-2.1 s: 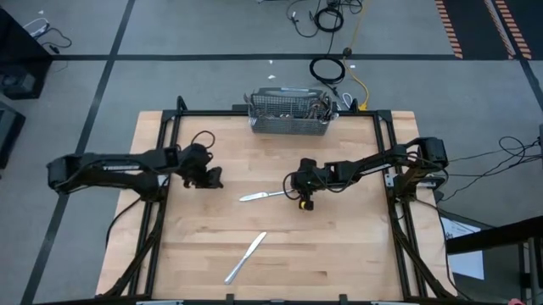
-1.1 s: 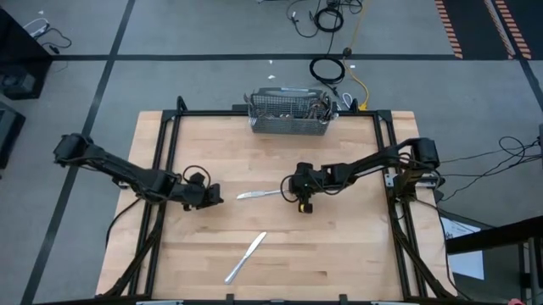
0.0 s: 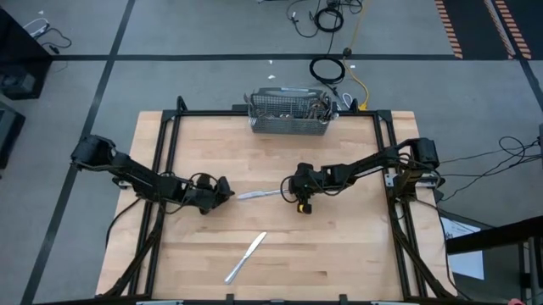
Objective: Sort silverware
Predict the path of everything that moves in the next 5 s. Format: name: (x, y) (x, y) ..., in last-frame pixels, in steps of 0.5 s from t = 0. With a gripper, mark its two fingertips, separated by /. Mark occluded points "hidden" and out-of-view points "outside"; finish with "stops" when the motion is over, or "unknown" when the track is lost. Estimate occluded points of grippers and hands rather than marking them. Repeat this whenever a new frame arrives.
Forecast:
robot's left gripper: (229, 197)/(234, 193) (231, 199)/(235, 195) (230, 199)/(235, 195) (230, 199)/(235, 195) (230, 198)/(235, 194) (229, 178)/(233, 174) (239, 174)/(243, 170) (241, 178)/(245, 175) (239, 177)/(244, 174) (233, 176)/(238, 174) (235, 175)/(241, 172)
robot's right gripper: (291, 192)/(291, 192) (285, 194)/(285, 194) (282, 200)/(282, 200) (281, 202)/(281, 202) stops

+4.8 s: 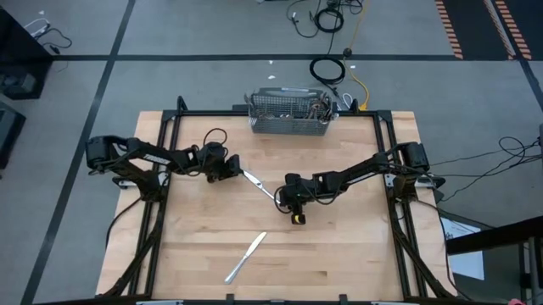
robot's left gripper: (234, 175)/(239, 173) (237, 173)/(243, 171) (241, 174)/(242, 174) (242, 172)/(242, 172) (238, 166)/(241, 166) (241, 175)/(246, 176) (248, 172)/(253, 173) (242, 162)/(247, 164) (241, 167)/(245, 169) (240, 175)/(244, 177) (243, 179)/(246, 181)

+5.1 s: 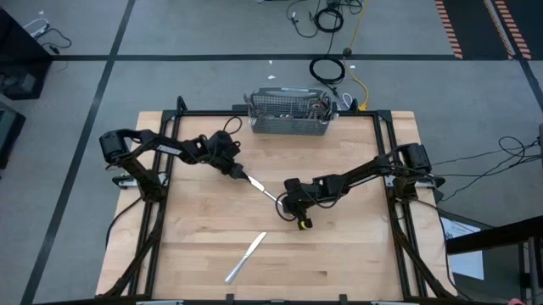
silver table knife: (269, 195) (271, 196) (272, 196) (274, 194) (277, 191) (279, 189) (280, 178) (282, 164) (288, 127) (297, 88) (301, 94)
robot's left gripper: (243, 180)/(247, 182) (249, 177)/(250, 177) (250, 176)/(250, 176) (250, 177)/(250, 177) (258, 172)/(258, 172) (261, 171)/(261, 171) (261, 170)/(261, 170) (261, 162)/(262, 162) (258, 133)/(259, 134) (255, 124)/(256, 125) (255, 124)/(256, 125)
robot's right gripper: (288, 211)/(288, 211) (289, 212)/(289, 212) (285, 213)/(285, 212) (280, 208)/(278, 201) (276, 186)/(277, 178) (276, 188)/(278, 178) (274, 185)/(275, 180) (271, 180)/(271, 180) (284, 112)/(284, 112) (295, 81)/(295, 81) (301, 92)/(301, 92)

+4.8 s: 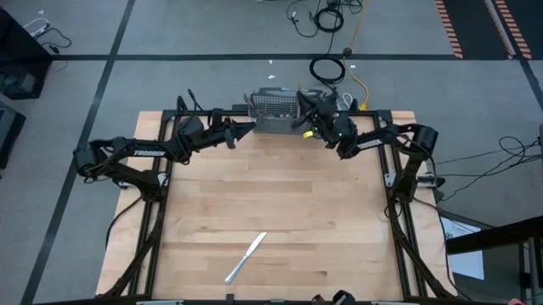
silver table knife: (300, 95) (302, 92) (302, 90) (298, 89) (294, 88) (294, 88) (294, 89) (294, 97) (295, 106) (295, 109) (296, 111)
robot's left gripper: (255, 124)/(256, 125) (255, 124)/(256, 125) (255, 124)/(256, 125) (255, 124)/(256, 125) (255, 124)/(256, 125) (256, 124)/(256, 125) (256, 124)/(256, 125) (256, 124)/(256, 125) (257, 133)/(257, 134) (243, 200)/(242, 202) (214, 259)/(213, 261)
robot's right gripper: (299, 91)/(299, 91) (300, 94)/(300, 94) (301, 90)/(301, 90) (301, 86)/(302, 86) (296, 87)/(296, 87) (295, 88)/(295, 87) (292, 91)/(292, 91) (291, 93)/(292, 92) (287, 97)/(292, 92) (290, 164)/(292, 157) (286, 190)/(287, 183)

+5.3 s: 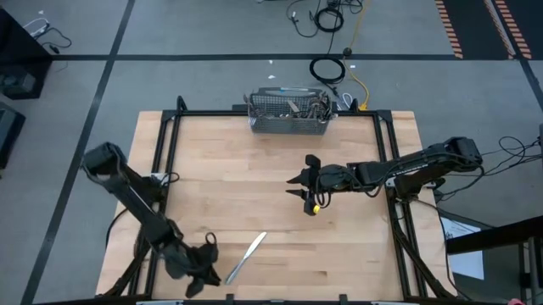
silver table knife: (246, 258) (247, 257) (250, 252) (255, 247) (255, 247) (255, 247) (255, 247) (260, 246) (269, 245) (280, 223) (286, 194)
robot's left gripper: (219, 282)/(219, 285) (224, 281)/(224, 284) (241, 268)/(240, 271) (271, 222)/(270, 224) (258, 215)/(257, 217) (252, 237)/(247, 242) (261, 244)/(252, 250) (264, 249)/(255, 253) (265, 251)/(262, 252) (282, 231)/(282, 231) (293, 195)/(293, 195)
robot's right gripper: (286, 189)/(287, 182) (286, 189)/(287, 182) (286, 189)/(287, 182) (286, 189)/(287, 182) (291, 197)/(291, 189) (291, 198)/(291, 191) (291, 198)/(291, 191) (293, 199)/(293, 192) (293, 199)/(293, 191) (297, 190)/(299, 183) (312, 195)/(312, 195)

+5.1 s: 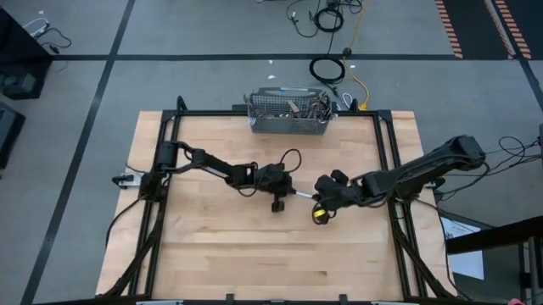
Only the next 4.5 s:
robot's left gripper: (294, 193)/(294, 193) (297, 190)/(297, 191) (286, 175)/(286, 176) (278, 178)/(278, 179) (271, 181)/(271, 182) (256, 184)/(260, 187) (257, 185)/(264, 188) (254, 193)/(262, 196) (253, 196)/(261, 198) (252, 198)/(261, 200)

